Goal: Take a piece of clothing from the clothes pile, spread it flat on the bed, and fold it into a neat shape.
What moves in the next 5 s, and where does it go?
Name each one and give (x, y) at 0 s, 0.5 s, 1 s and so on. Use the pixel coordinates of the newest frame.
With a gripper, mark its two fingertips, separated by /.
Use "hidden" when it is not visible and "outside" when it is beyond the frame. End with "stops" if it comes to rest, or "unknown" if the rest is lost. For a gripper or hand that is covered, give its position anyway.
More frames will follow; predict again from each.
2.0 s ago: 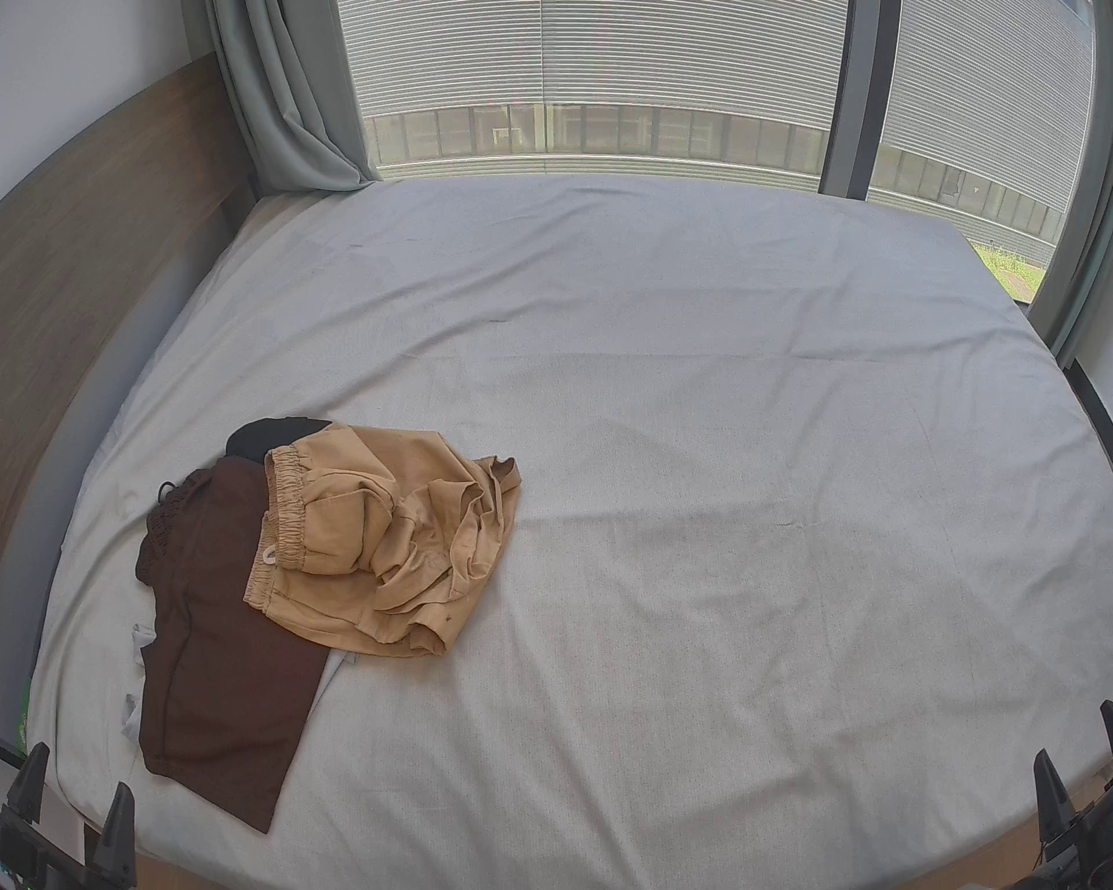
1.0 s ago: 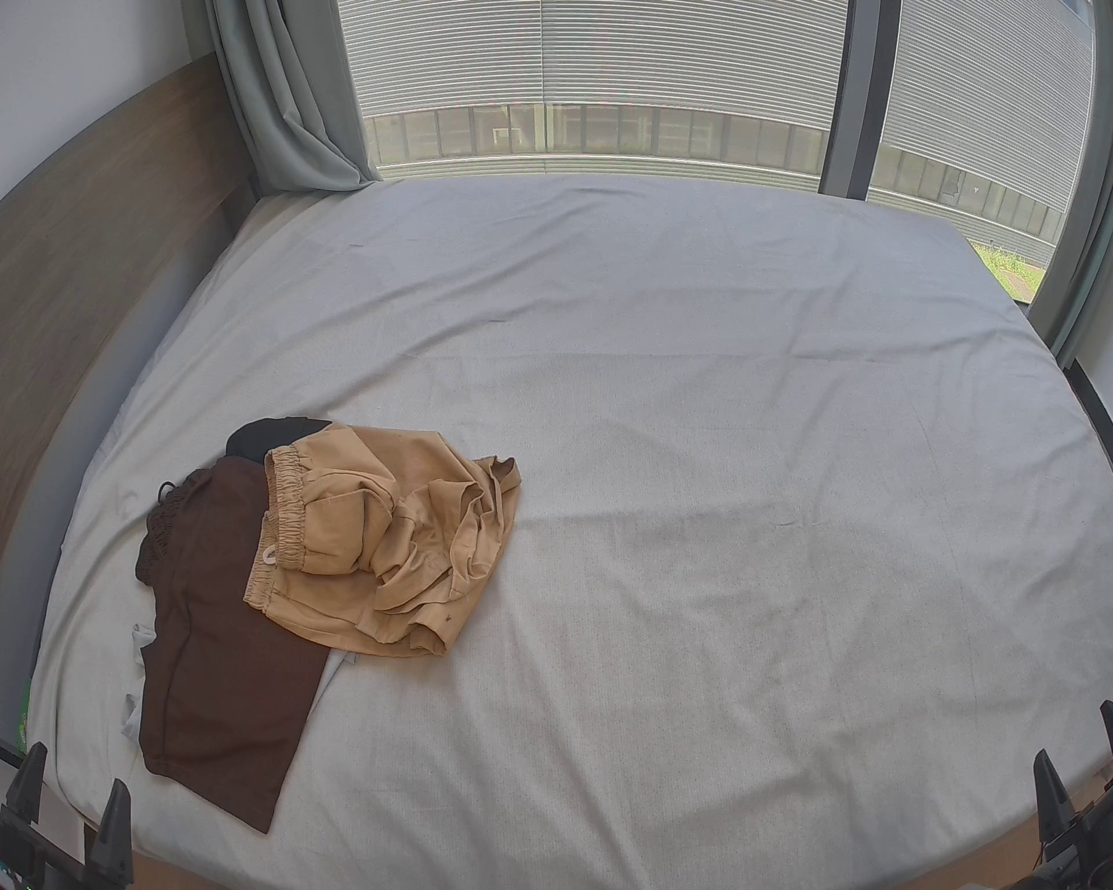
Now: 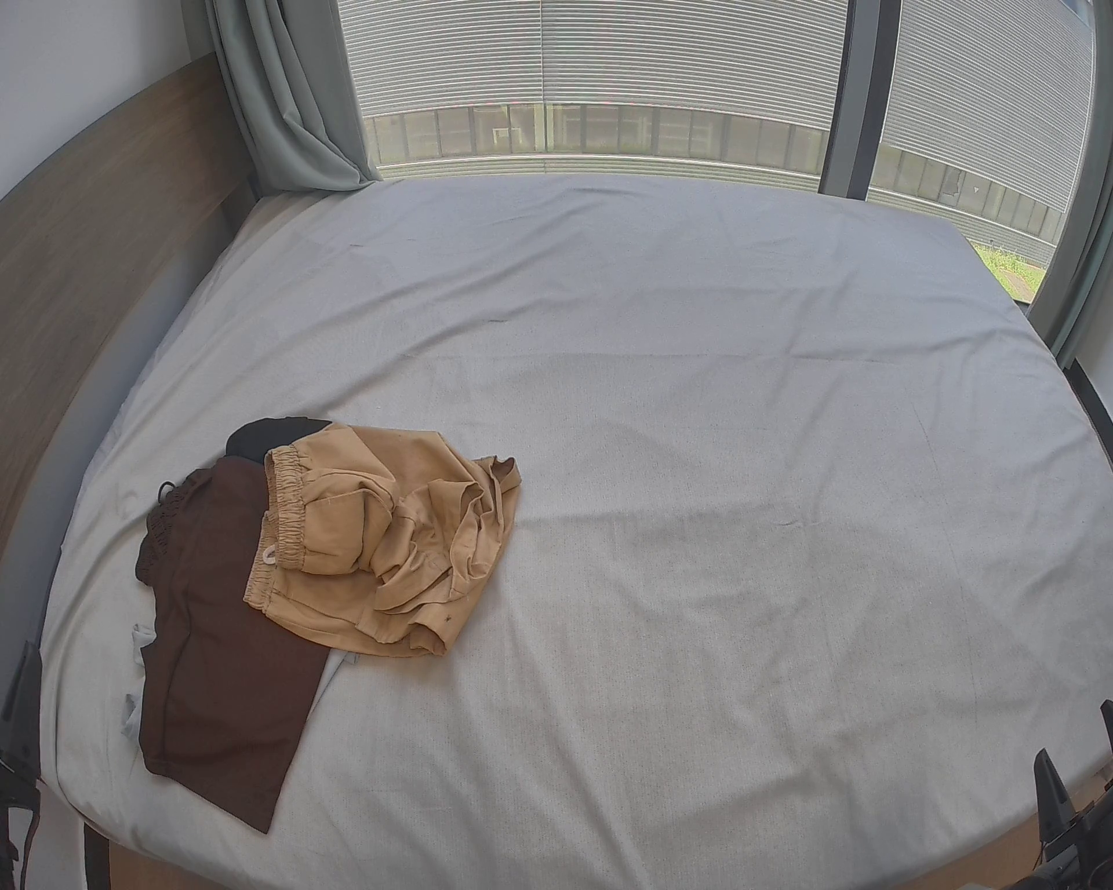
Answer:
robot's left gripper: outside/(35, 648) (31, 620)/(98, 656) (85, 602)/(149, 633) (126, 562)/(195, 567) (173, 551)/(232, 559) (198, 512)/(257, 512) (210, 482)/(268, 478) (229, 491)/(281, 485) (248, 500)/(298, 492) (263, 512)/(311, 500) (285, 511)/(332, 497)

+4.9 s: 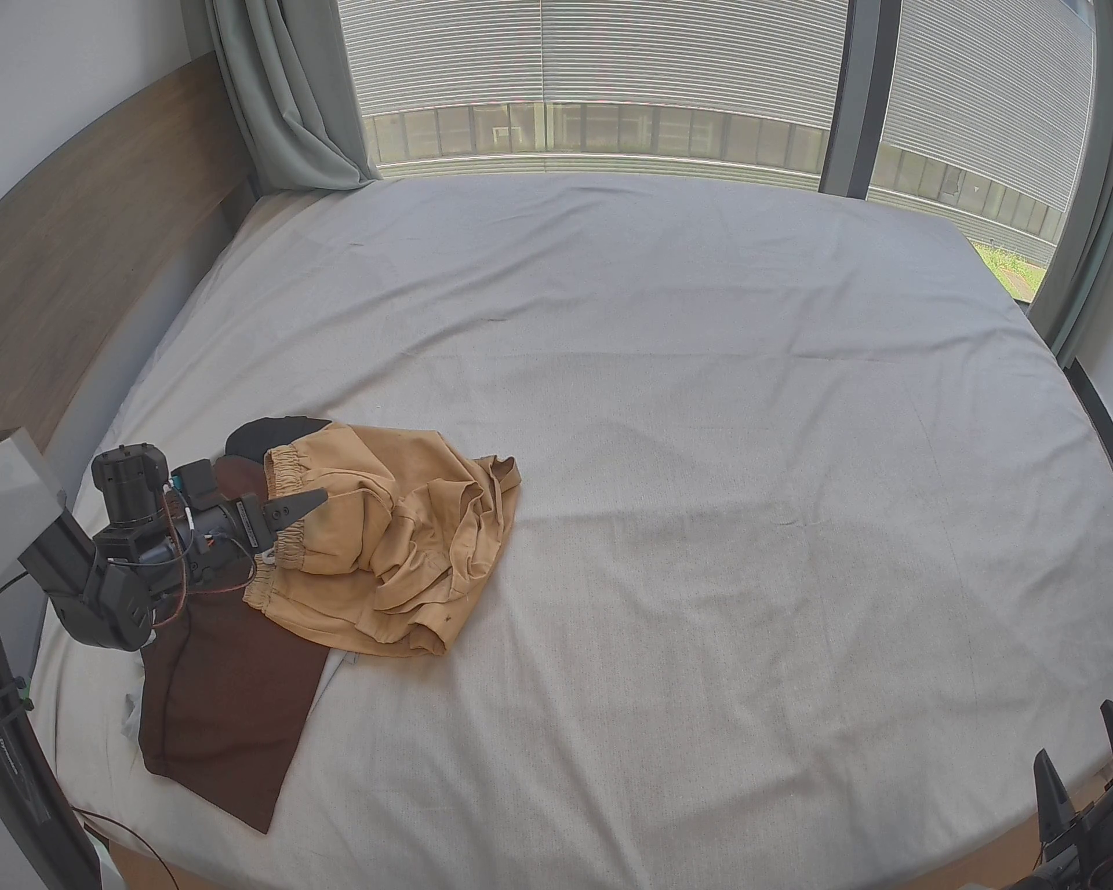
tan drawstring shorts: (381, 537) (382, 537) (384, 537) (386, 538) (388, 538) (386, 536) (385, 533) (389, 532) (394, 530) (412, 529) (445, 539)
robot's left gripper: (278, 511)/(325, 497) (303, 502)/(347, 483) (327, 493)/(370, 472) (335, 497)/(376, 477) (352, 496)/(354, 495) (330, 453)/(332, 451) (328, 421)/(329, 419) (329, 413)/(331, 411) (346, 398)/(347, 396) (390, 386)/(392, 384) (451, 419)/(453, 417)

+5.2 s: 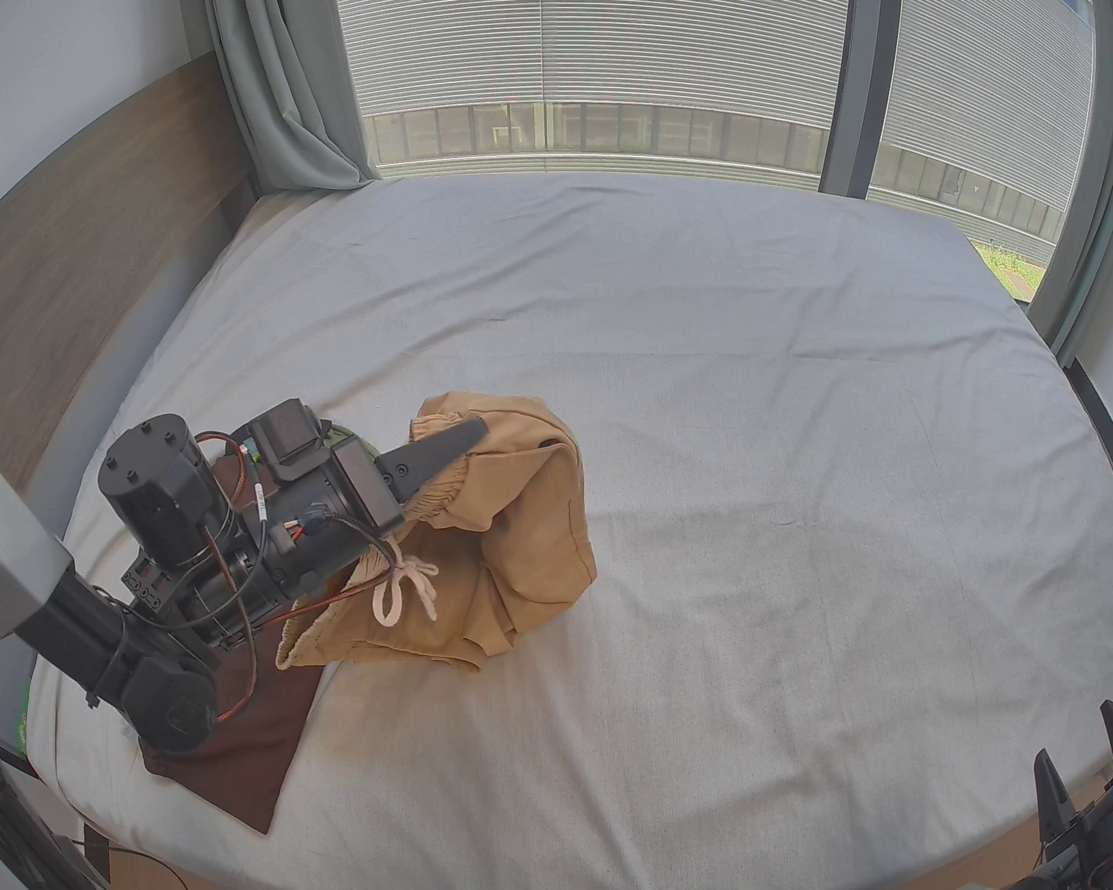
tan drawstring shorts: (461, 546) (537, 559) (613, 572) (689, 586) (769, 524) (700, 528) (597, 579) (566, 600) (556, 600) stops
robot's left gripper: (480, 432)/(482, 430) (596, 373)/(599, 370) (734, 407)/(738, 404) (840, 366)/(845, 362) (889, 139)/(891, 131) (694, 289)/(696, 284) (551, 453)/(553, 450) (486, 475)/(488, 474) (426, 476)/(428, 475) (409, 481)/(412, 480) (404, 480)/(407, 479)

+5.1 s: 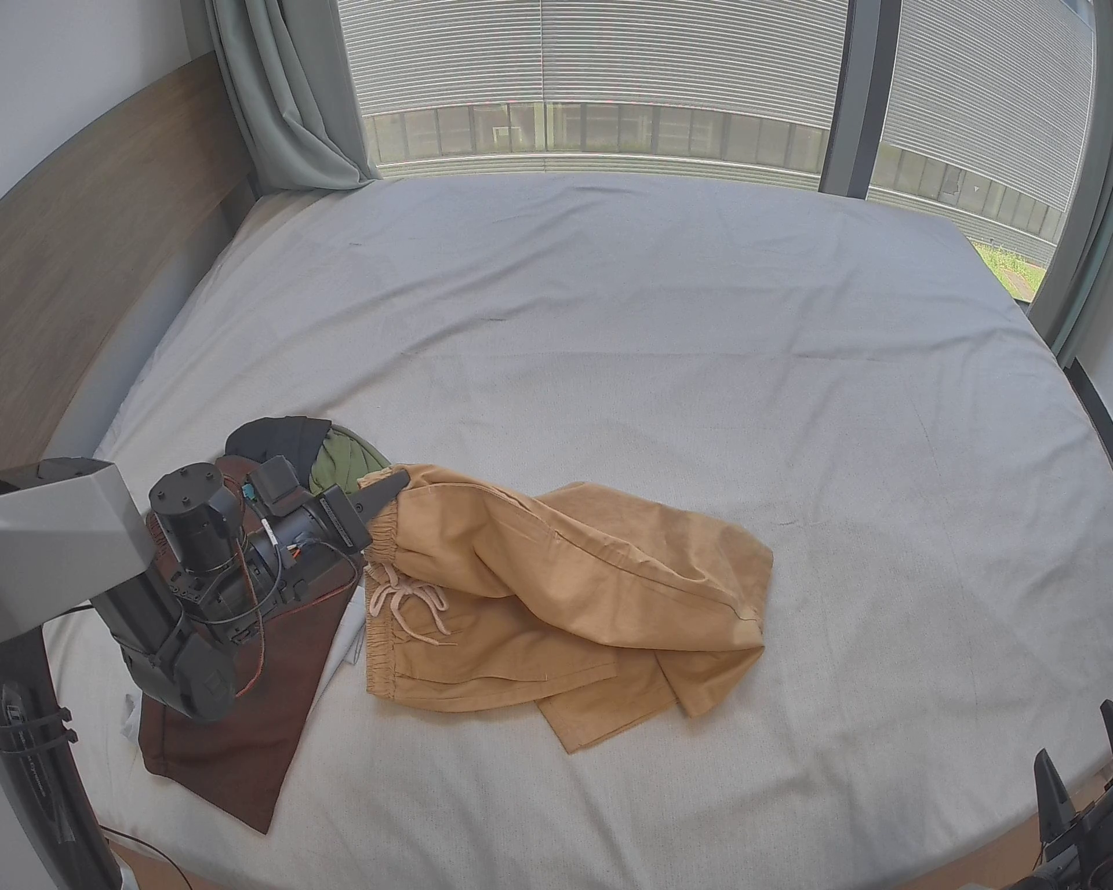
robot's left gripper: (404, 480)/(407, 479) (397, 481)/(399, 479) (396, 471)/(398, 470) (390, 469)/(392, 468) (386, 468)/(389, 467) (383, 468)/(386, 467) (368, 470)/(370, 469) stops
robot's right gripper: (1043, 750)/(1104, 703) (1088, 712)/outside (1079, 691)/outside (1039, 602)/(1080, 557) (964, 570)/(1005, 535) (874, 586)/(921, 557) (816, 557)/(865, 551) (777, 572)/(826, 575) (757, 590)/(804, 601) (737, 607)/(784, 619) (714, 616)/(758, 632)

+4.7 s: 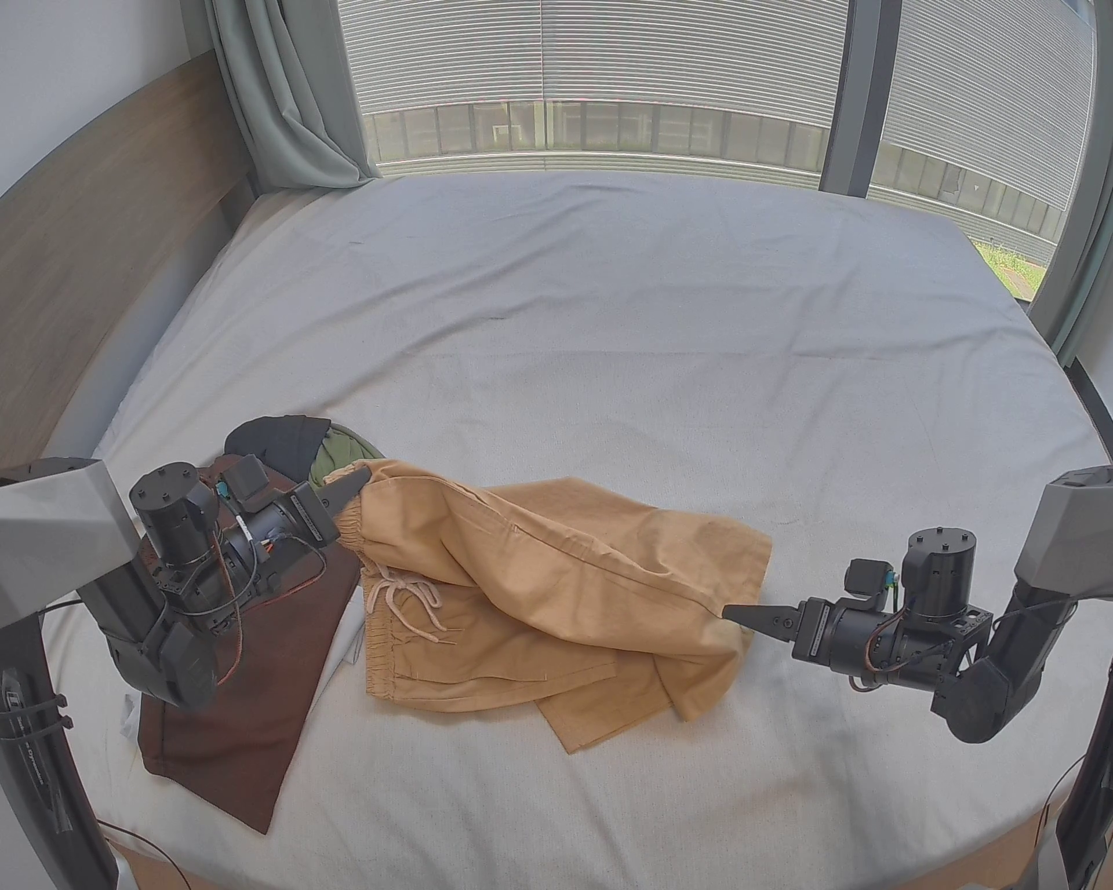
robot's right gripper: (726, 607)/(771, 622) (708, 617)/(751, 634) (701, 617)/(736, 632) (715, 617)/(732, 624) (743, 606)/(744, 607) (770, 590)/(770, 590) (746, 598)/(764, 604) (737, 600)/(755, 604) (717, 598)/(738, 602) (689, 600)/(714, 602) (700, 591)/(705, 591)

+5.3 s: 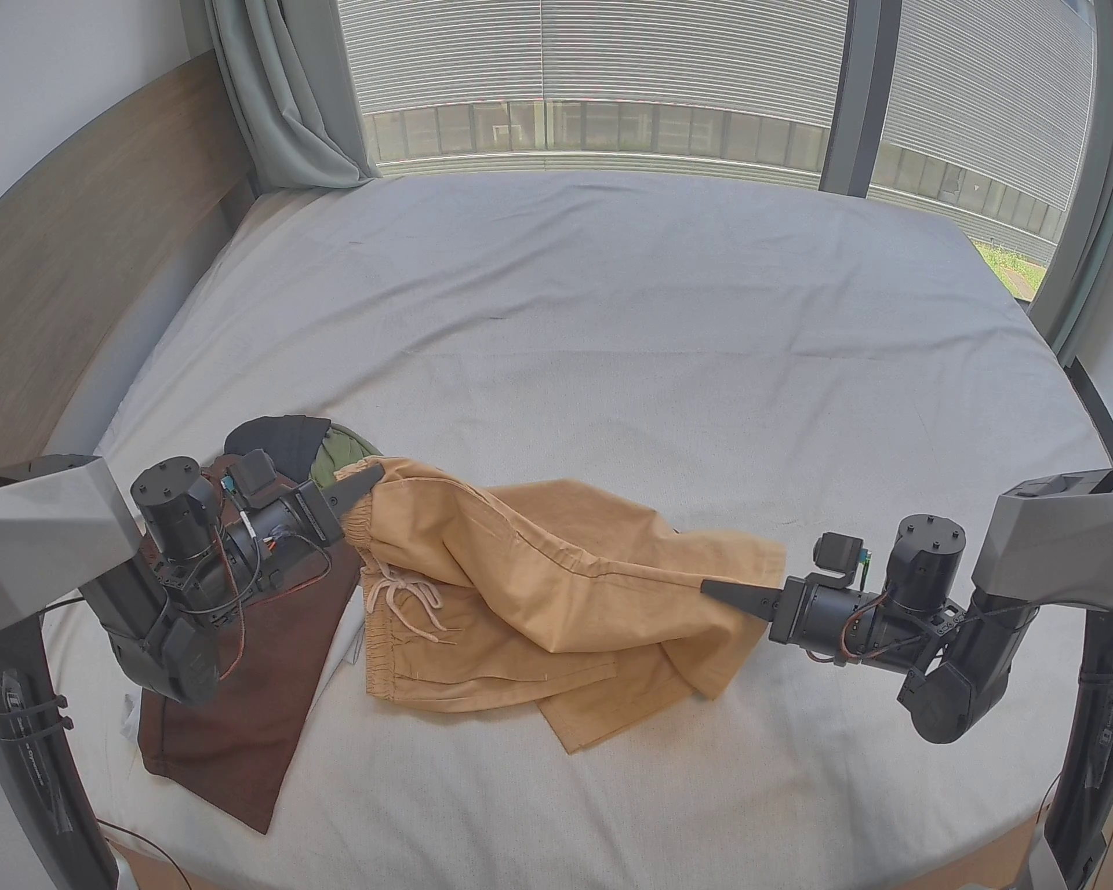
tan drawstring shorts: (555, 600) (556, 591) (556, 579) (556, 571) (554, 568) (555, 566) (562, 554) (568, 540) (570, 536) (568, 526) (563, 513)
robot's left gripper: (379, 473)/(381, 472) (379, 464)/(381, 464) (366, 439)/(367, 439) (357, 425)/(359, 425) (335, 422)/(337, 422) (329, 418)/(331, 418) (328, 414)/(330, 414) (320, 408)/(322, 408) (314, 408)/(316, 407) (316, 407)/(318, 406) (331, 388)/(333, 387)
robot's right gripper: (705, 582)/(706, 582) (723, 534)/(724, 534) (745, 492)/(746, 492) (759, 471)/(760, 471) (759, 468)/(760, 468) (765, 463)/(766, 463) (790, 438)/(791, 439) (816, 420)/(817, 421) (826, 415)/(827, 416) (826, 387)/(827, 388) (806, 353)/(807, 353)

